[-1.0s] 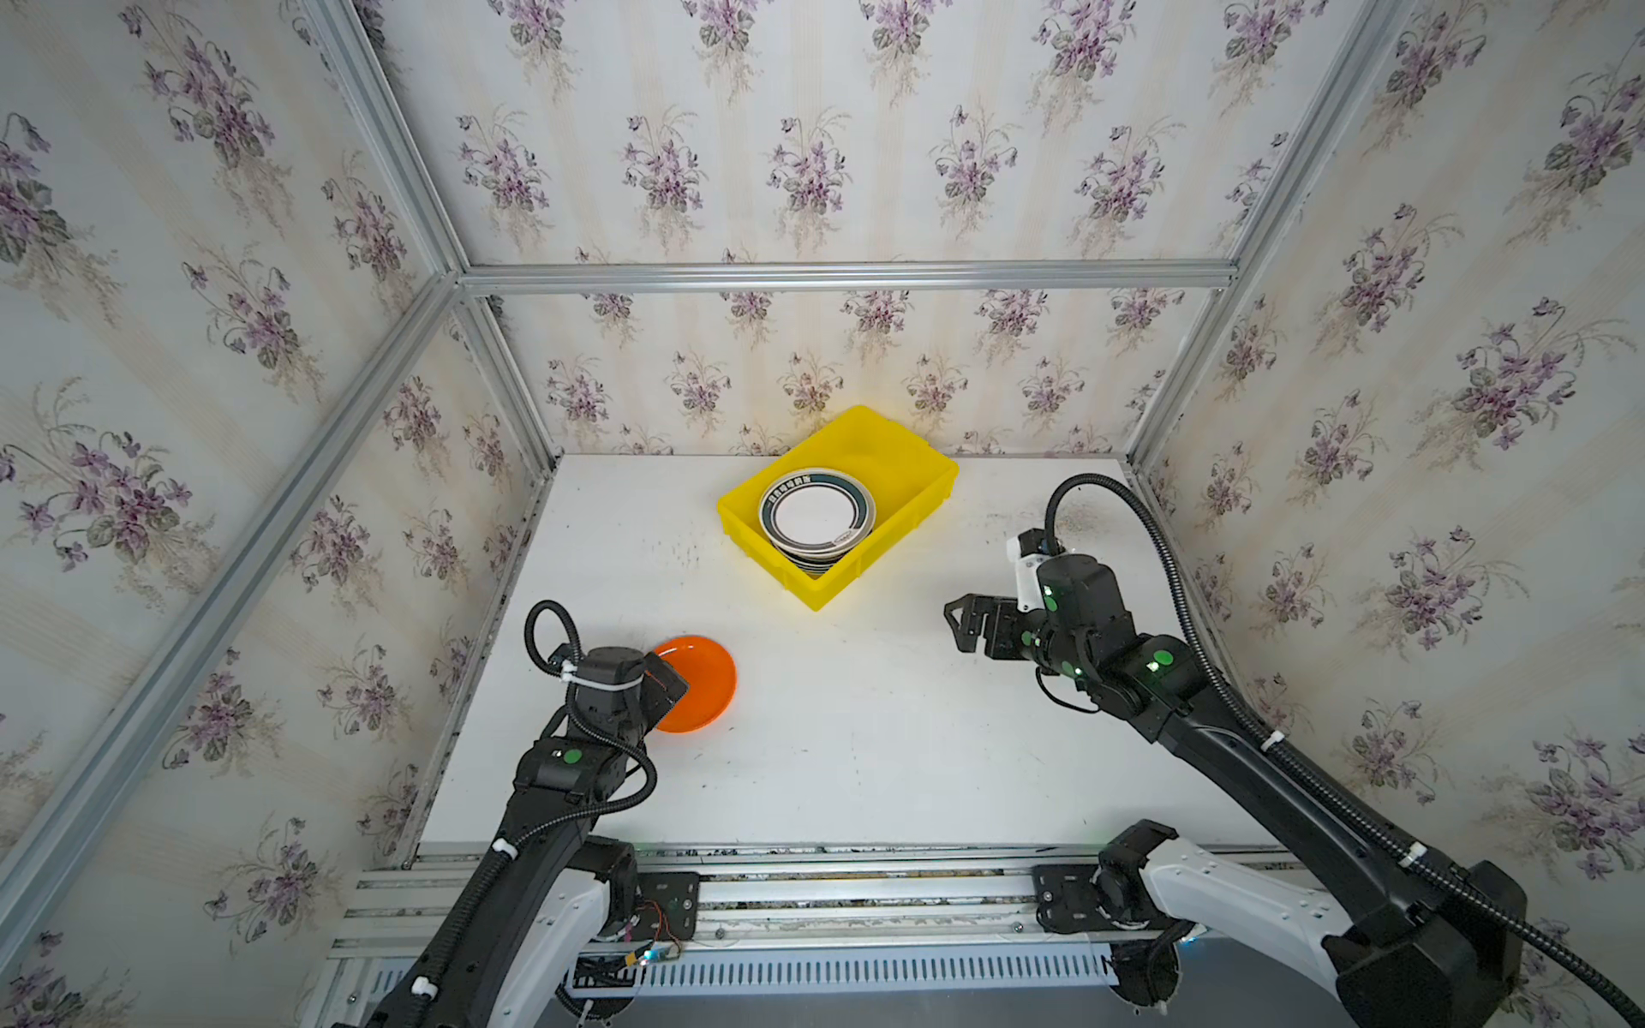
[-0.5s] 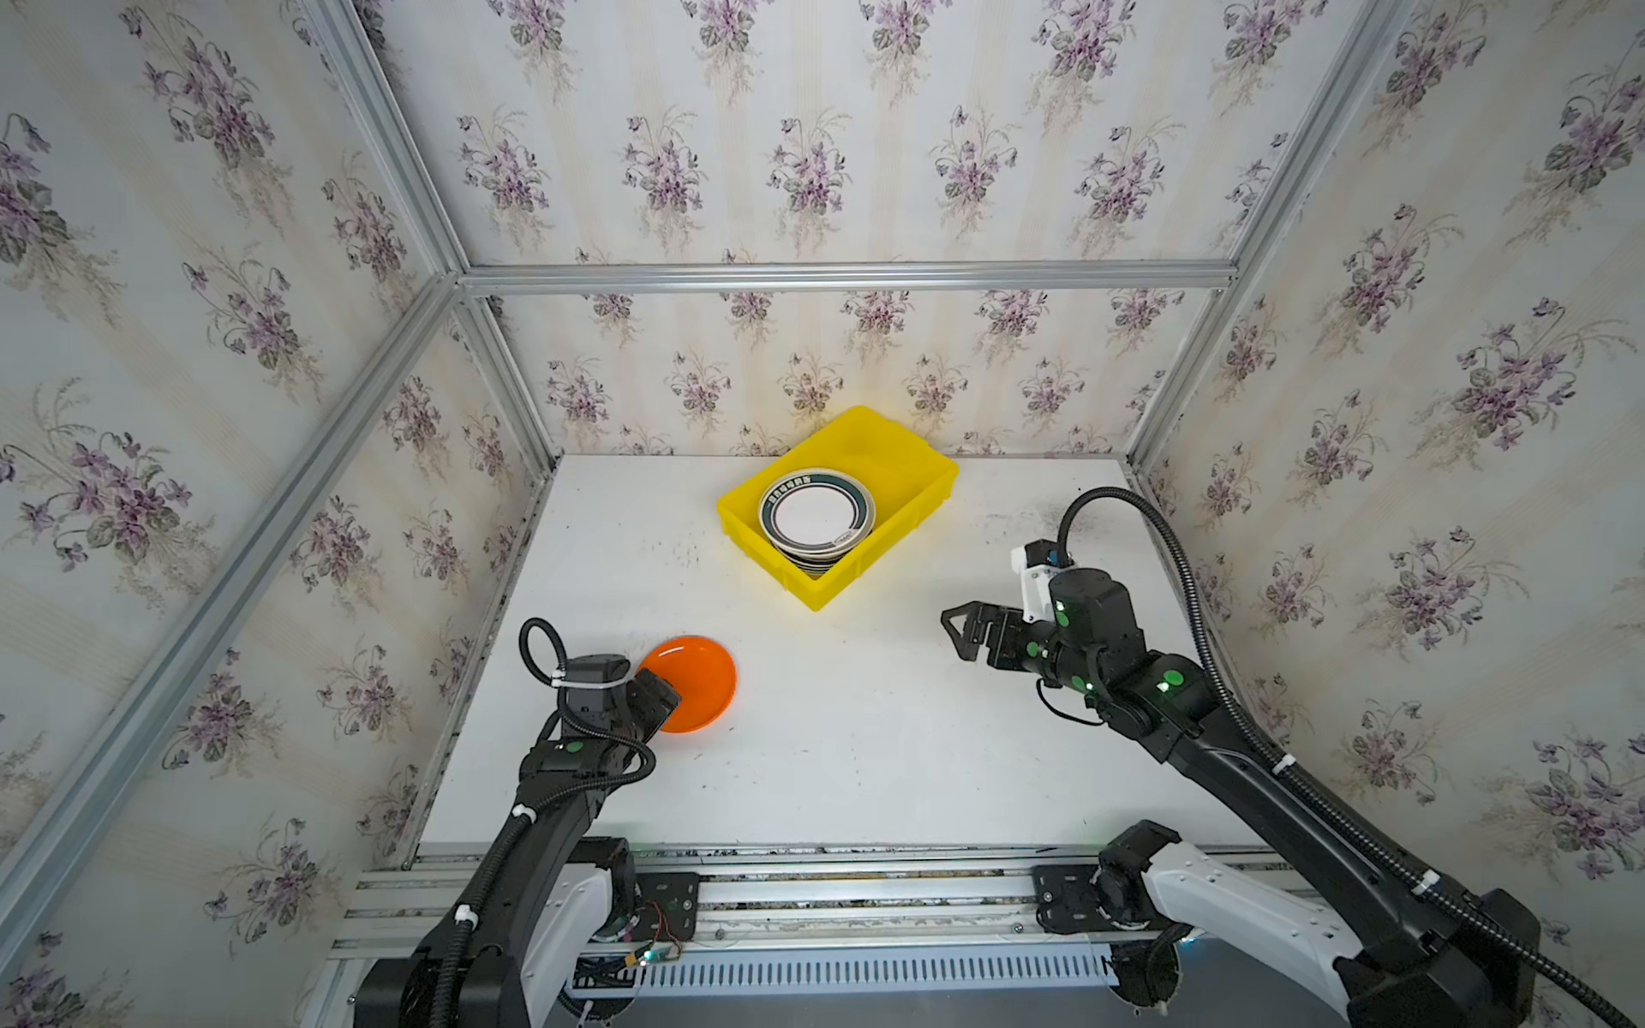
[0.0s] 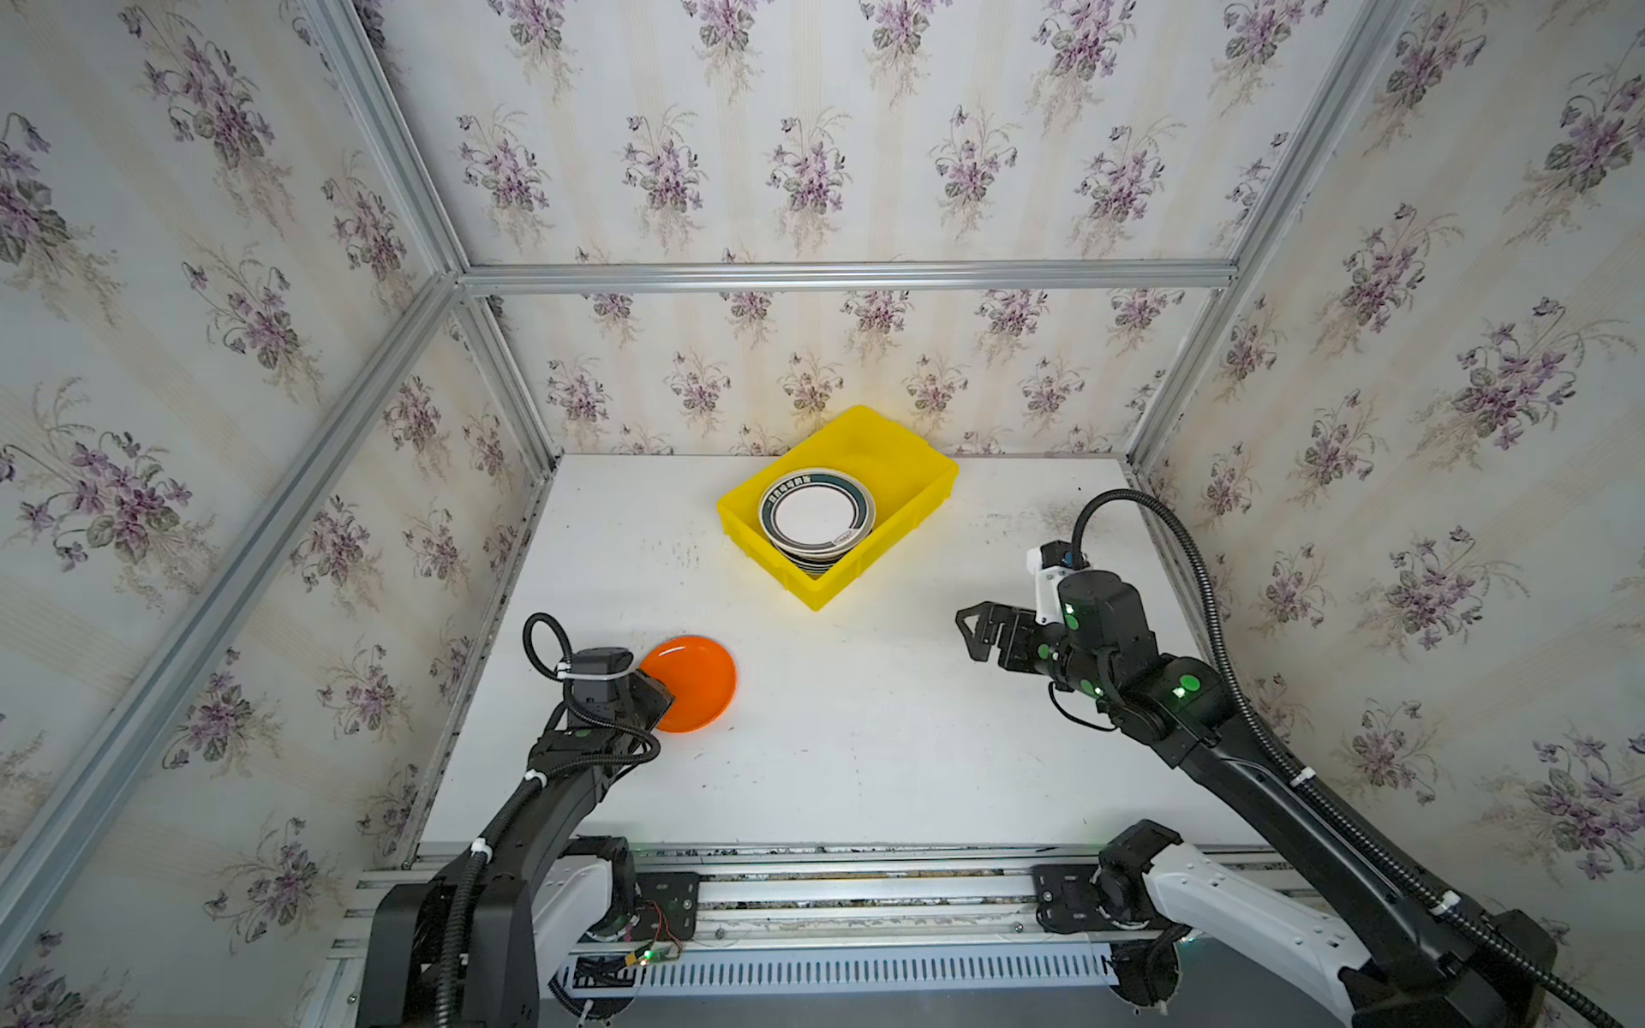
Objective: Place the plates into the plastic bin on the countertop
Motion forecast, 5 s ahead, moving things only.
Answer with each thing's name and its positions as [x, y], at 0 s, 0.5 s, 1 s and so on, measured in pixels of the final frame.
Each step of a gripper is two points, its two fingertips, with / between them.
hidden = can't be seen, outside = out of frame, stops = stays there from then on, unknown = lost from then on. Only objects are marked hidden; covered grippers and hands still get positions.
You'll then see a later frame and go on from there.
orange plate: [686, 684] [694, 674] [701, 663] [707, 644] [750, 623] [815, 613] [871, 616] [882, 604] [878, 578] [856, 520] [829, 510]
robot's left gripper: [640, 716]/[663, 687] [650, 704]/[663, 688] [661, 692]/[665, 687] [669, 680]/[671, 677] [705, 645]/[707, 643] [767, 628]/[770, 626] [829, 617]/[832, 615] [830, 625]/[837, 622] [731, 641]/[773, 609] [700, 667]/[740, 636] [696, 676]/[736, 643]
robot's right gripper: [959, 616]/[1017, 625] [968, 621]/[1027, 631] [974, 625]/[1034, 636] [973, 626]/[1033, 638] [946, 623]/[999, 634] [912, 620]/[953, 632] [911, 622]/[938, 632] [926, 626]/[929, 628] [932, 583]/[936, 584] [898, 515]/[902, 516] [865, 501]/[869, 502]

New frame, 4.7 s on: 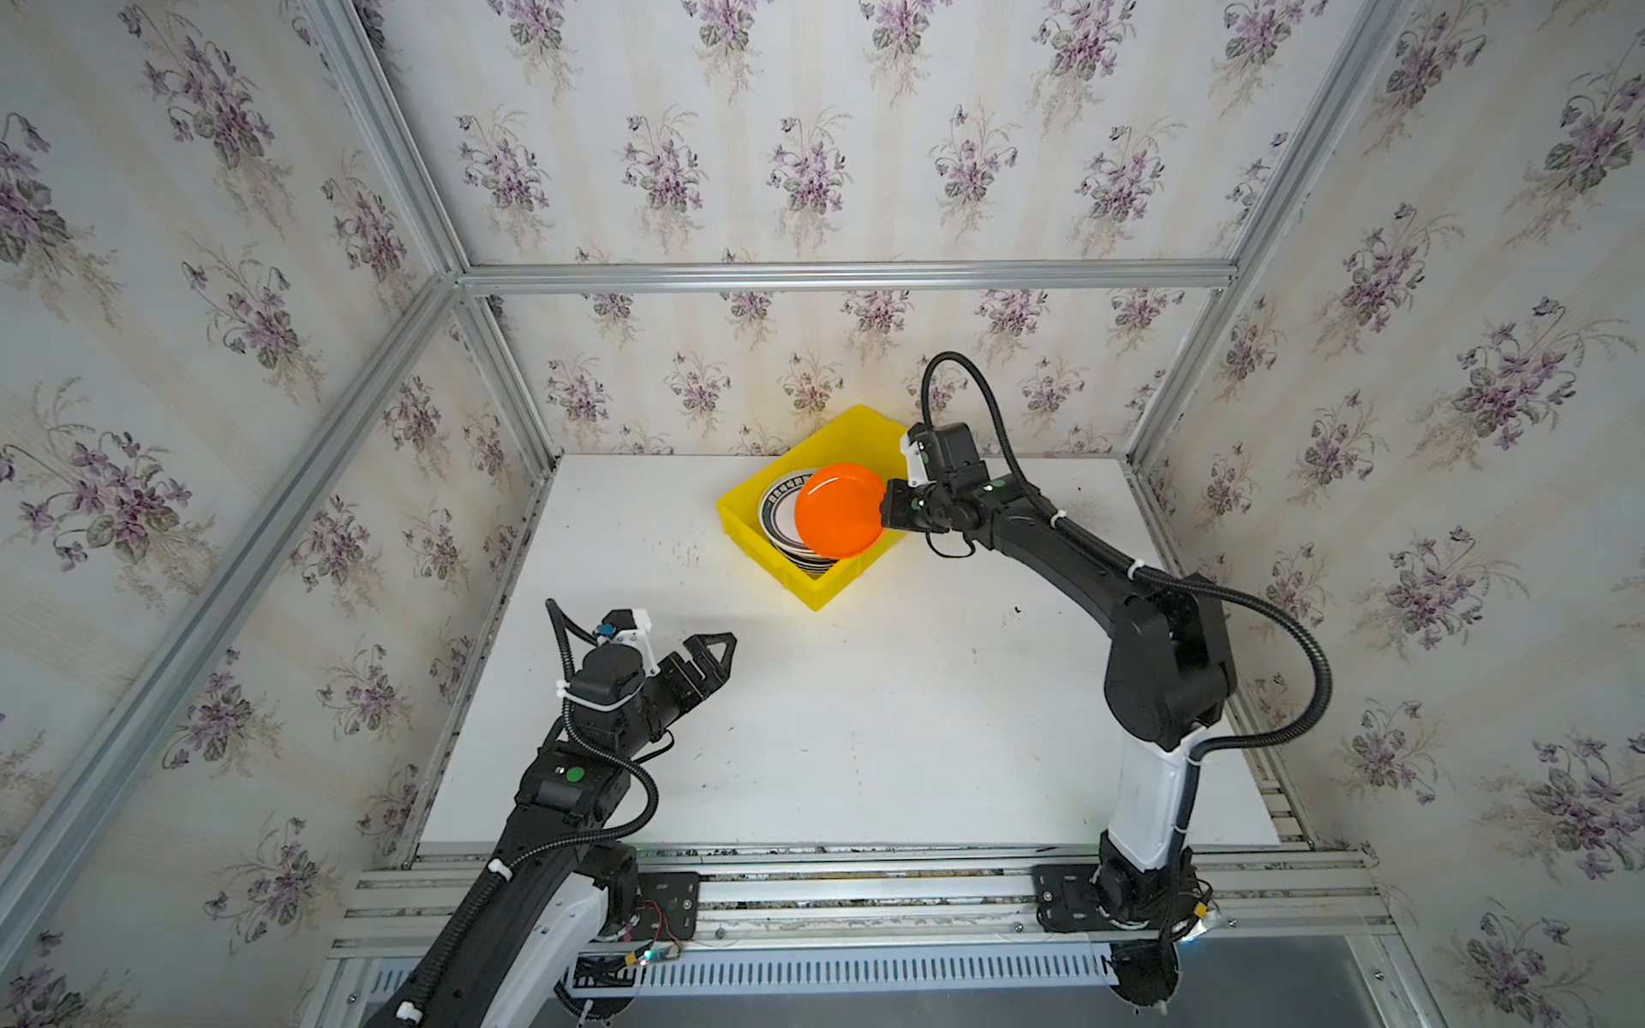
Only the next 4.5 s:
robot's left gripper: [694, 670]/[733, 639] [696, 677]/[736, 645] [695, 678]/[737, 646] [675, 656]/[721, 624] [635, 636]/[691, 608] [604, 618]/[667, 596] [589, 618]/[657, 605] [602, 595]/[669, 586] stops
robot's right gripper: [882, 506]/[886, 507] [857, 500]/[861, 501] [833, 500]/[868, 509] [867, 499]/[916, 503] [977, 560]/[1039, 566] [1045, 600]/[1116, 610] [1051, 621]/[1120, 636] [1073, 603]/[1139, 625] [1039, 595]/[1103, 602] [1031, 591]/[1094, 594]

